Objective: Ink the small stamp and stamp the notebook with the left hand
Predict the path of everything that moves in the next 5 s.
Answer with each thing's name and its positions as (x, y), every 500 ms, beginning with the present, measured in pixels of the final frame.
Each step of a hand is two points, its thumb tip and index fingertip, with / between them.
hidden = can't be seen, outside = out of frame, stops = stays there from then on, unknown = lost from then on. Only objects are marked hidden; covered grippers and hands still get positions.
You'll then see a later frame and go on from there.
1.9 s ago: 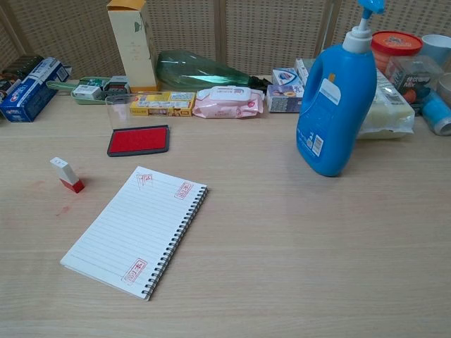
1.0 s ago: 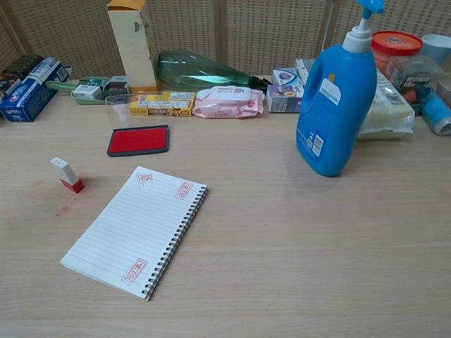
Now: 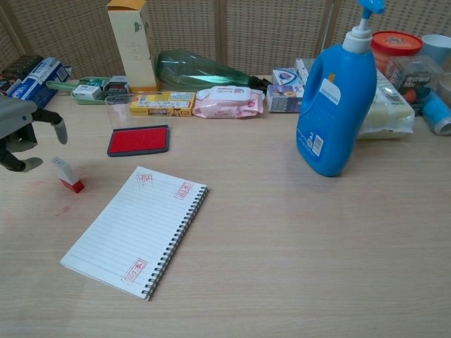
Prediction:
small white and red stamp: (68, 175) (68, 175) (68, 175) (68, 175) (70, 174) (68, 167) (82, 116) (103, 124) (114, 126) (118, 127) (121, 120)
left robot hand: (42, 161)/(63, 143) (46, 168)/(66, 150) (50, 171)/(72, 155) (55, 171)/(74, 158) (58, 168)/(70, 162) (56, 159)/(68, 156) (71, 108)/(82, 106) (95, 116)/(104, 115) (108, 124)/(117, 124) (112, 128)/(121, 128) (114, 115)/(123, 114)

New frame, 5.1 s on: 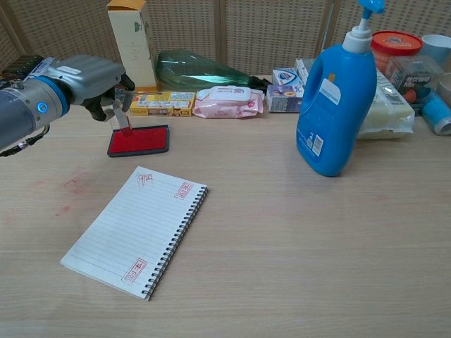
small white and red stamp: (122, 118) (124, 131) (80, 195) (63, 224) (67, 239) (73, 244) (75, 244) (71, 222) (51, 181) (41, 174) (44, 182)
left robot hand: (115, 112)/(124, 111) (114, 124)/(126, 123) (65, 188)/(81, 187) (47, 217)/(64, 217) (52, 232)/(68, 232) (60, 238)/(76, 239) (63, 238)/(79, 239) (56, 215)/(73, 215) (36, 175)/(53, 173) (28, 168)/(43, 165) (32, 176)/(45, 173)

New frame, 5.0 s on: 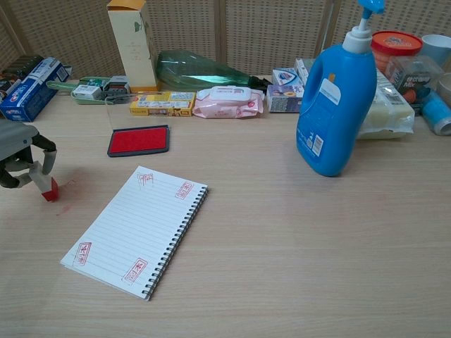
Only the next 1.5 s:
small white and red stamp: (44, 182) (46, 182) (55, 179) (53, 179)
left robot hand: (32, 176)/(45, 173) (32, 179)/(44, 173) (43, 171)/(57, 161) (34, 153)/(51, 139)

